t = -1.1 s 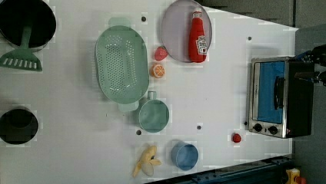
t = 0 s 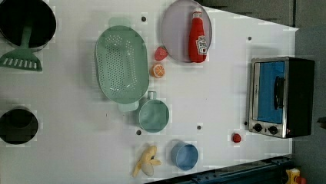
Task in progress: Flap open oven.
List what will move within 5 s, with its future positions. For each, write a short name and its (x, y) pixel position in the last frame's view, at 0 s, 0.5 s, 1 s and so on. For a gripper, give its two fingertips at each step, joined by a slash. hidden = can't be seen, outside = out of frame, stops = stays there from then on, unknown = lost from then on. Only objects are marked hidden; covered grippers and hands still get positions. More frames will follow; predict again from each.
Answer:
blue oven door with black handle: (270, 92) (270, 92) (270, 92) (270, 92) (270, 92) (269, 92) (267, 92) (262, 91) (254, 91) (245, 91) (243, 91)
robot gripper: (319, 127)/(318, 119) (307, 119)/(307, 115) (307, 102)/(307, 99) (294, 100)/(294, 97) (282, 98)/(282, 95) (276, 96)/(276, 93) (271, 94)/(271, 91) (262, 93)/(262, 89) (249, 93)/(249, 89) (235, 93)/(235, 89) (236, 92)/(236, 88)

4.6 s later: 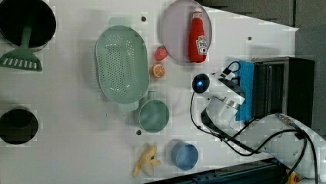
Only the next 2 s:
robot gripper: (233, 94)/(233, 89) (236, 92)/(236, 88) (245, 89)/(245, 85) (259, 86)/(259, 82) (273, 83)/(274, 79)

